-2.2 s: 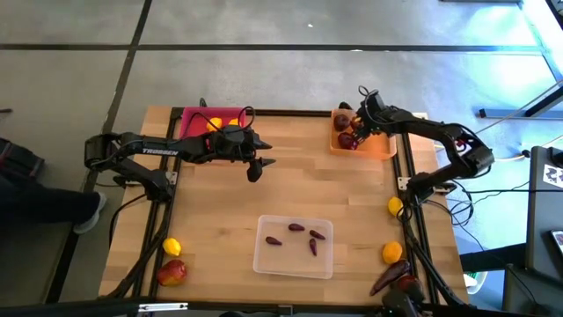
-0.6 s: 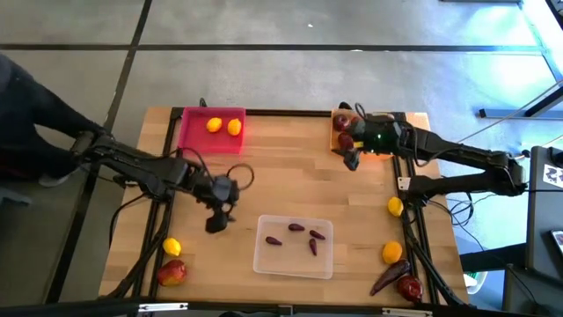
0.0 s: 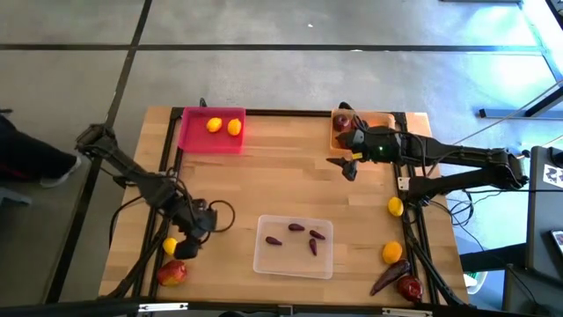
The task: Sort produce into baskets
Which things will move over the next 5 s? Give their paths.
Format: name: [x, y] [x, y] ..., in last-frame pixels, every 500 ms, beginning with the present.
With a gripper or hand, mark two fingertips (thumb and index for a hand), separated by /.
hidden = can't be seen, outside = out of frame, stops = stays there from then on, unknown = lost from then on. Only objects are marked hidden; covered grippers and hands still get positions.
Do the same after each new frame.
yellow lemon: [172, 247] [172, 247] hidden hidden hidden hidden hidden [210, 209] [215, 171] [210, 131] hidden
robot's left gripper: [204, 233]/[201, 248] [189, 237]/[185, 253] [179, 243]/[174, 259] [177, 238]/[171, 253] [176, 240]/[168, 255] [177, 243]/[172, 252] [192, 233]/[190, 244] [209, 206]/[211, 216] [214, 168]/[220, 176] [205, 128]/[215, 135] [210, 119]/[221, 123]

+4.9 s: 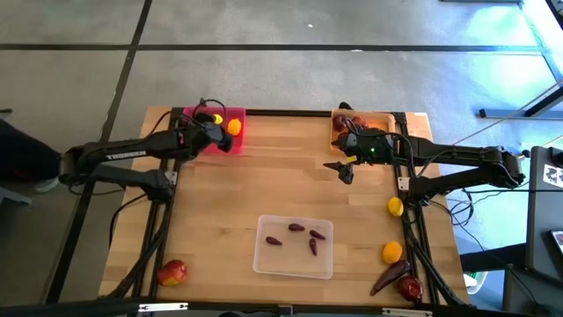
robot's left gripper: [210, 120]/[221, 125] [212, 123]/[222, 127] [209, 127]/[218, 131] [211, 126]/[224, 132] [226, 125]/[237, 134] [234, 165]/[242, 176] [231, 206]/[236, 219] [229, 236]/[231, 253] [217, 250]/[219, 266] [191, 246]/[197, 263] [184, 252]/[192, 274]

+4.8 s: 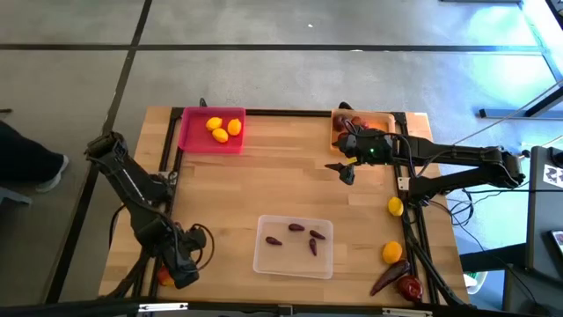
red-yellow apple: [172, 273] [175, 273] [179, 274] [181, 274] [190, 262] [214, 226] [245, 199] [271, 180] [279, 180] [285, 181] [297, 171]
hand on the left: outside outside outside outside [35, 82]/[26, 86] [23, 88]/[17, 93] [30, 99]/[24, 104] [36, 104]/[29, 108] [16, 83]/[11, 88] outside outside
robot's left gripper: [184, 251]/[192, 274] [172, 258]/[180, 280] [169, 264]/[174, 288] [169, 264]/[173, 287] [181, 254]/[186, 274] [214, 219]/[222, 237] [243, 187]/[250, 208] [269, 168]/[275, 190] [277, 169]/[283, 191] [280, 171]/[285, 194] [280, 170]/[285, 196]
robot's right gripper: [327, 163]/[332, 145] [327, 163]/[332, 145] [327, 163]/[332, 145] [327, 163]/[332, 145] [326, 164]/[332, 146] [326, 170]/[330, 152] [325, 175]/[327, 157] [304, 194]/[303, 174] [282, 199]/[281, 178] [281, 194]/[280, 179] [281, 193]/[280, 179]

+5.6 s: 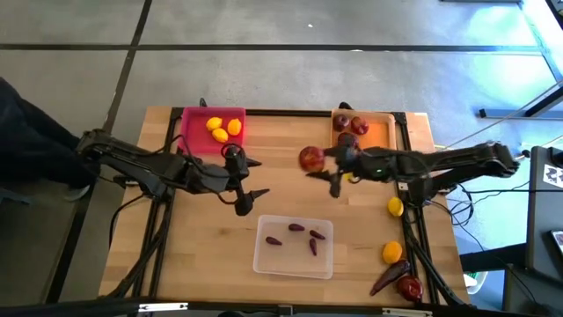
red-yellow apple: [311, 159] [335, 147] [359, 134] [370, 133] [371, 138] [372, 141] [373, 143] hidden [373, 143] stops
robot's left gripper: [261, 164]/[269, 189] [262, 172]/[270, 197] [261, 179]/[267, 203] [253, 183]/[260, 205] [253, 187]/[260, 209] stops
robot's right gripper: [310, 167]/[314, 153] [352, 138]/[362, 129] [361, 131]/[372, 125] [366, 139]/[376, 133] [367, 145]/[377, 139] [366, 147]/[381, 138] [364, 145]/[379, 134] [360, 167]/[373, 154] [366, 196]/[374, 179] [383, 208]/[389, 191] [388, 214]/[391, 198]

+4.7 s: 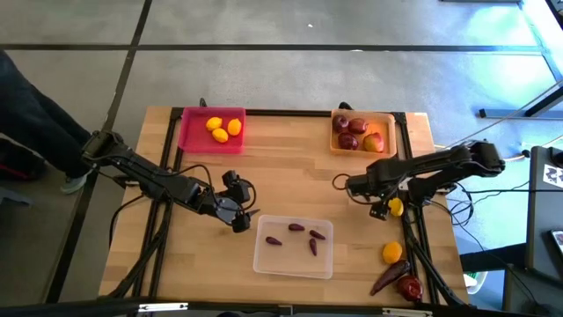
yellow lemon: [395, 207] [395, 207] [395, 207] [394, 206] [372, 200] hidden [277, 192] [276, 193] [273, 194] [271, 195] [251, 165]
robot's left gripper: [254, 187]/[260, 209] [254, 187]/[260, 209] [254, 187]/[260, 209] [254, 187]/[260, 209] [254, 187]/[260, 209] [259, 187]/[265, 210] [267, 186]/[269, 211] [275, 187]/[274, 212] [274, 192]/[274, 205] [273, 188]/[275, 202] [252, 160]/[258, 171]
robot's right gripper: [383, 210]/[389, 193] [391, 215]/[393, 199] [395, 215]/[396, 199] [395, 211]/[396, 202] [375, 204]/[375, 195] [331, 191]/[333, 181] [288, 193]/[290, 184] [275, 201]/[276, 192] [273, 201]/[274, 192] [302, 203]/[304, 186] [331, 196]/[339, 178]

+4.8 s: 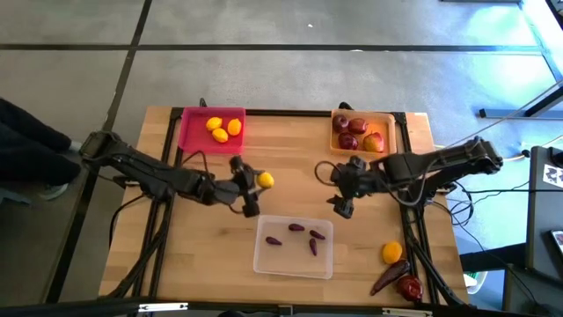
yellow lemon: [265, 180] [231, 144] hidden hidden hidden hidden hidden hidden hidden hidden [208, 144]
orange-yellow lemon: [391, 252] [391, 252] [391, 252] [391, 252] [391, 252] hidden hidden hidden hidden hidden [326, 192]
robot's left gripper: [266, 174]/[270, 186] [229, 140]/[238, 148] [211, 127]/[221, 132] [206, 130]/[215, 136] [204, 130]/[216, 140] [212, 131]/[225, 142] [217, 137]/[229, 148] [217, 137]/[229, 148] [217, 137]/[229, 148] [221, 139]/[233, 151] [250, 154]/[258, 170]
robot's right gripper: [329, 199]/[335, 181] [336, 197]/[345, 181] [339, 200]/[347, 184] [338, 201]/[346, 185] [335, 202]/[343, 186] [355, 228]/[360, 210] [384, 257]/[384, 237] [397, 259]/[393, 239] [389, 254]/[386, 237] [374, 240]/[375, 233] [342, 204]/[344, 197]

